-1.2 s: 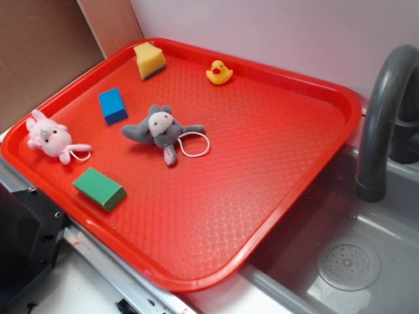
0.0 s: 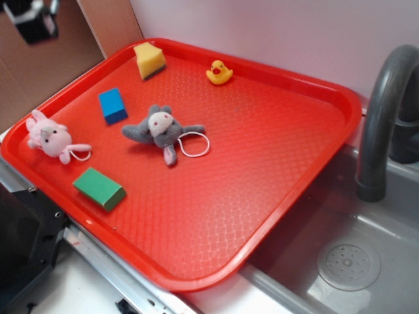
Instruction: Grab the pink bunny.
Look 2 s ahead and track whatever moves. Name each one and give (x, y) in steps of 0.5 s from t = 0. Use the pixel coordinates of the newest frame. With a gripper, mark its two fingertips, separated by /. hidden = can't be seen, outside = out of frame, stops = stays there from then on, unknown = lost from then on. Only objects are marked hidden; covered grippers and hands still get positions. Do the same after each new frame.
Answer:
pink plush bunny: (52, 137) (52, 137) (54, 139) (57, 125) (59, 111)
robot's right gripper: outside/(44, 38) (1, 106)/(46, 100) (34, 136)/(72, 132) (57, 143)/(86, 138) (60, 107)/(84, 113)

